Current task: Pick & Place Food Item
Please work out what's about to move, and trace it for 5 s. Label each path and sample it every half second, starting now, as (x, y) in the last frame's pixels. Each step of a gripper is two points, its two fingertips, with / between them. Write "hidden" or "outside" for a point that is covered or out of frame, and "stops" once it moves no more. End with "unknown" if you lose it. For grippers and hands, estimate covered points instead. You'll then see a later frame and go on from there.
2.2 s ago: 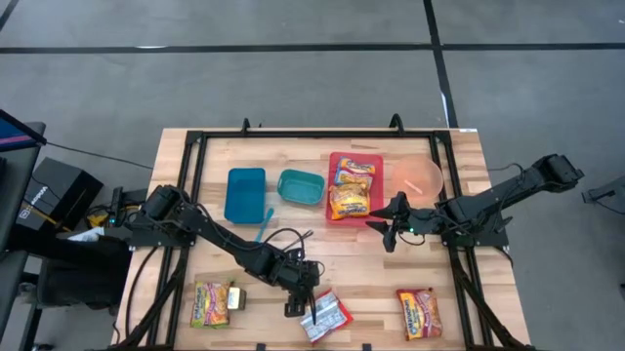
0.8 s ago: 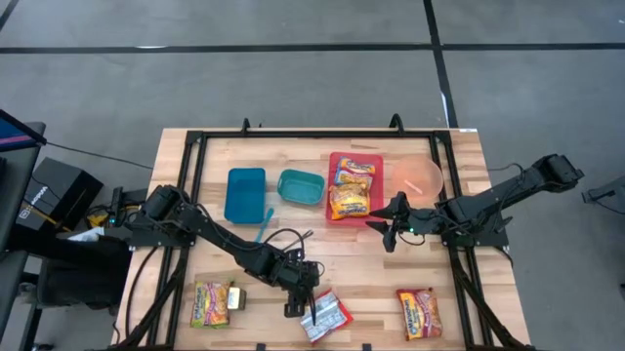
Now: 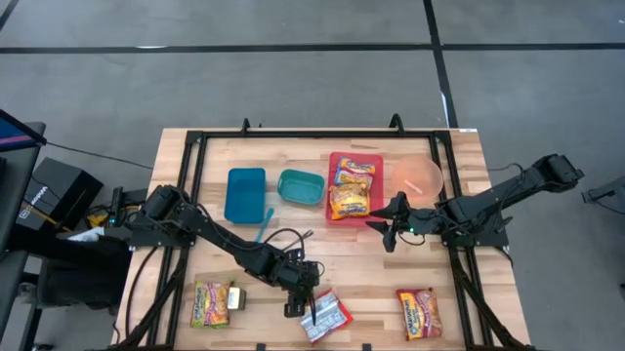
yellow-capped seasoning bottle: hidden hidden hidden hidden (308, 280) (309, 257) (298, 211) (273, 160) (266, 155) (260, 154) (257, 156)
robot's left gripper: (309, 283)/(309, 298) (309, 283)/(308, 298) (308, 283)/(308, 298) (309, 283)/(309, 298) (310, 270)/(310, 286) (310, 247)/(311, 262) (303, 204)/(307, 218) (278, 155)/(286, 166) (264, 147)/(273, 156) (257, 149)/(266, 158) (251, 157)/(260, 166)

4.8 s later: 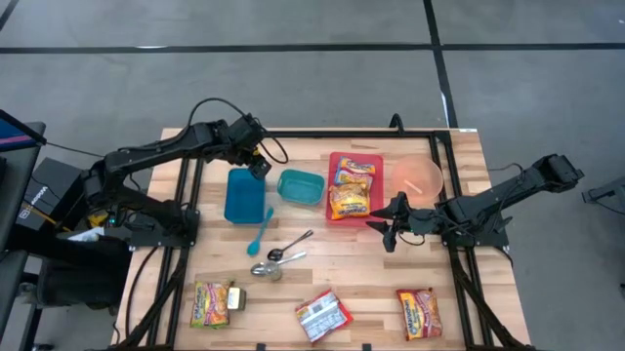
yellow-capped seasoning bottle: (257, 156) hidden hidden hidden (253, 176) stops
robot's left gripper: (253, 153)/(263, 162) (247, 162)/(256, 171) (241, 167)/(250, 175) (241, 169)/(250, 176) (242, 171)/(251, 178) (248, 170)/(257, 177) (250, 169)/(259, 176) stops

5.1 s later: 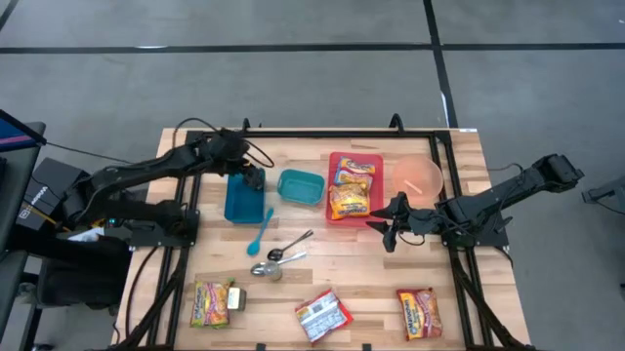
robot's left gripper: (249, 162)/(260, 170) (252, 164)/(261, 174) (261, 192)/(265, 205) (263, 219)/(262, 235) (275, 234)/(273, 251) (273, 243)/(271, 261) (267, 252)/(265, 270) (288, 237)/(282, 257) (300, 226)/(299, 246) (304, 232)/(305, 252) (298, 240)/(302, 258)

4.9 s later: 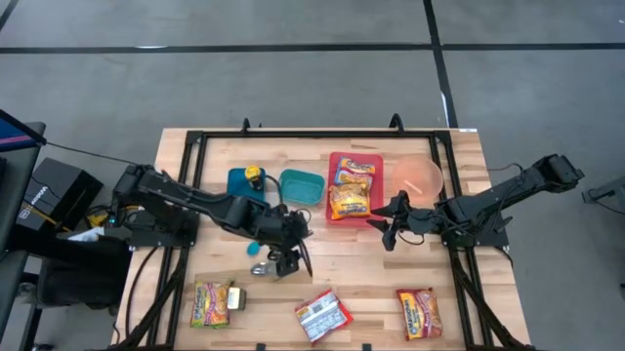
robot's left gripper: (299, 238)/(303, 256) (291, 245)/(295, 263) (275, 243)/(279, 261) (276, 242)/(280, 261) (272, 248)/(278, 272) (272, 249)/(277, 274) (273, 253)/(277, 277) (268, 255)/(271, 278) (273, 255)/(277, 278) stops

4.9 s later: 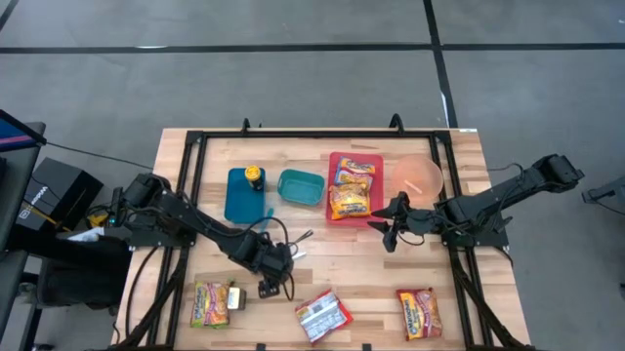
glass jar of green herbs: hidden hidden hidden hidden hidden hidden hidden (289, 244) (296, 225) (303, 215) (303, 212)
robot's left gripper: (272, 259)/(275, 280) (273, 260)/(277, 279) (274, 260)/(277, 279) (275, 264)/(277, 279) (275, 265)/(277, 277) (275, 265)/(277, 277) (277, 264)/(279, 276) (291, 237)/(293, 250) (299, 216)/(302, 229) (307, 207)/(311, 219) (305, 205)/(308, 217)

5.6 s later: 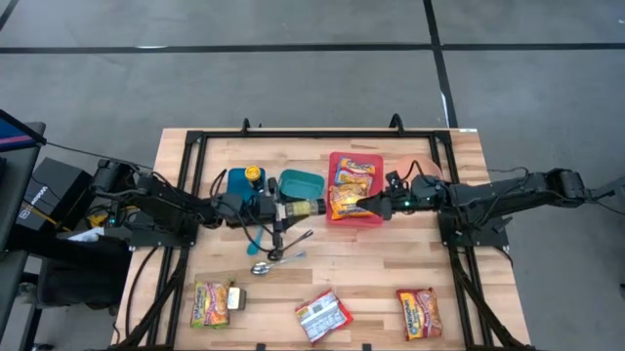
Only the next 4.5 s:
robot's right gripper: (356, 203)/(357, 201) (356, 200)/(355, 199) (351, 197)/(350, 197) (332, 204)/(328, 206) (326, 207)/(320, 209) (325, 206)/(320, 209) (309, 212)/(307, 213) stops

